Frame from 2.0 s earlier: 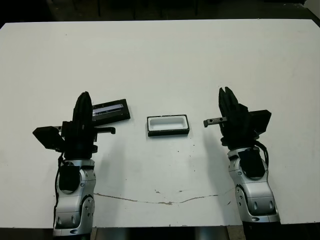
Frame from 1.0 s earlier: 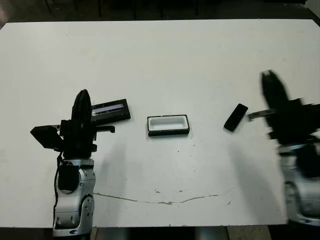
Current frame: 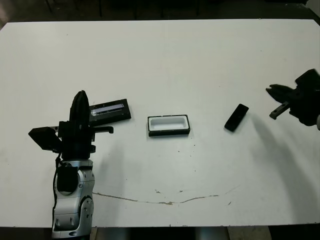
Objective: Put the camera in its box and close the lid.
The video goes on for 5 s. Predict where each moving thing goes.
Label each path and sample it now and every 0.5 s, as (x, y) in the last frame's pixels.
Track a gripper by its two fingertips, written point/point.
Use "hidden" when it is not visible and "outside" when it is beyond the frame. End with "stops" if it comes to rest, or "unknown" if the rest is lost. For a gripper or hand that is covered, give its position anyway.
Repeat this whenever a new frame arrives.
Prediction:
small black camera: (235, 118) (235, 118) (235, 118) (232, 117) (227, 115) (220, 115) (218, 116) stops
left gripper: (80, 92)/(83, 91) (81, 93)/(84, 92) (81, 93)/(85, 92) (82, 94)/(86, 93) (84, 94)/(87, 93) (84, 95)/(88, 94) (85, 96)/(89, 95) (85, 96)/(88, 95) (84, 95)/(87, 94) (83, 97)/(87, 96) (82, 99)/(86, 98)
right gripper: (266, 89)/(270, 86) (259, 102)/(262, 99) (252, 116)/(254, 112) (242, 115)/(244, 111) (232, 111)/(233, 108) (221, 107)/(222, 103) (229, 92)/(232, 89) (241, 83)/(245, 79) (223, 103)/(233, 94) (211, 117)/(231, 100) (206, 122)/(233, 104)

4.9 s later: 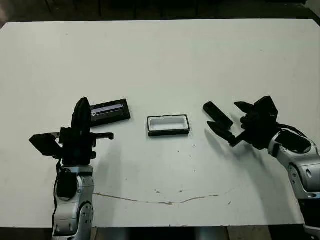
small black camera: (218, 116) (218, 116) (218, 116) (216, 117) (215, 117) (205, 92) (192, 85) (181, 106) (177, 115) (171, 122) (167, 122)
left gripper: (82, 98)/(86, 97) (82, 99)/(86, 98) (82, 100)/(86, 99) (82, 100)/(86, 99) (82, 101)/(86, 100) (84, 101)/(87, 100) (85, 102)/(89, 101) (86, 103)/(90, 102) stops
right gripper: (207, 121)/(234, 103) (204, 126)/(231, 107) (206, 126)/(229, 111) (210, 126)/(225, 115) (214, 127)/(222, 118) (206, 103)/(213, 91) (196, 96)/(200, 81) (189, 114)/(187, 99) (185, 122)/(182, 108) (181, 127)/(176, 114) (177, 128)/(173, 115)

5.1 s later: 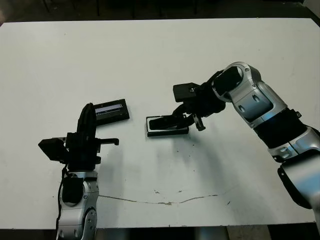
left gripper: (89, 104)/(91, 103) (89, 104)/(91, 104) (89, 104)/(91, 103) (89, 104)/(91, 103) (89, 104)/(91, 103) (88, 104)/(91, 103) (88, 104)/(91, 103) (86, 104)/(90, 103) (55, 76)/(59, 76) (62, 29)/(71, 37) (76, 48)/(84, 63)
right gripper: (176, 128)/(172, 115) (182, 128)/(174, 108) (181, 119)/(179, 101) (180, 109)/(183, 93) (178, 100)/(188, 86) (174, 110)/(177, 104) (175, 120)/(178, 115) (196, 101)/(199, 97) (230, 75)/(236, 73) stops

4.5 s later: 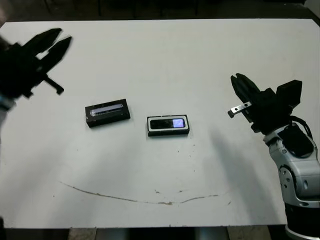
black box lid with purple stripe: (108, 113) (108, 113) (108, 113) (108, 113) (108, 113) (108, 113) (108, 113) (108, 112) (110, 112) (120, 94) (133, 105)
left gripper: (62, 29)/(71, 37) (76, 48)/(84, 63) (91, 68)/(97, 90) (103, 85)/(108, 113) (107, 92)/(111, 118) (104, 100)/(109, 127) (101, 101)/(108, 127) (100, 105)/(106, 123) (100, 107)/(107, 125) (110, 92)/(119, 112) (123, 102)/(131, 121)
right gripper: (231, 76)/(237, 74) (232, 76)/(238, 74) (233, 76)/(238, 74) (233, 77)/(239, 74) (234, 77)/(239, 75) (234, 79)/(238, 76) (233, 79)/(238, 77) (233, 79)/(238, 77) (232, 81)/(238, 79) (230, 83)/(234, 81) (229, 84)/(234, 82)

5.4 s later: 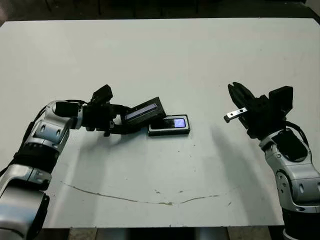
black box lid with purple stripe: (143, 114) (146, 120) (154, 119) (162, 119) (170, 121) (173, 122) (173, 125) (170, 125) stops
left gripper: (133, 110)/(141, 128) (136, 115)/(142, 135) (145, 115)/(150, 135) (152, 115)/(158, 134) (159, 114)/(164, 134) (162, 114)/(166, 134) (163, 113)/(166, 137) (163, 112)/(162, 140) (153, 106)/(149, 137) (121, 102)/(120, 134) (136, 95)/(138, 115)

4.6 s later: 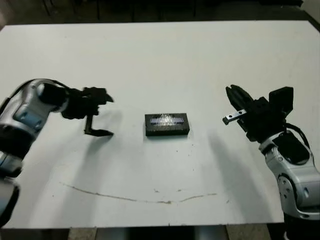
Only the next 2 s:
left gripper: (114, 101)/(114, 134) (142, 94)/(144, 110) (170, 86)/(175, 87) (163, 100)/(167, 102) (156, 115)/(159, 117)

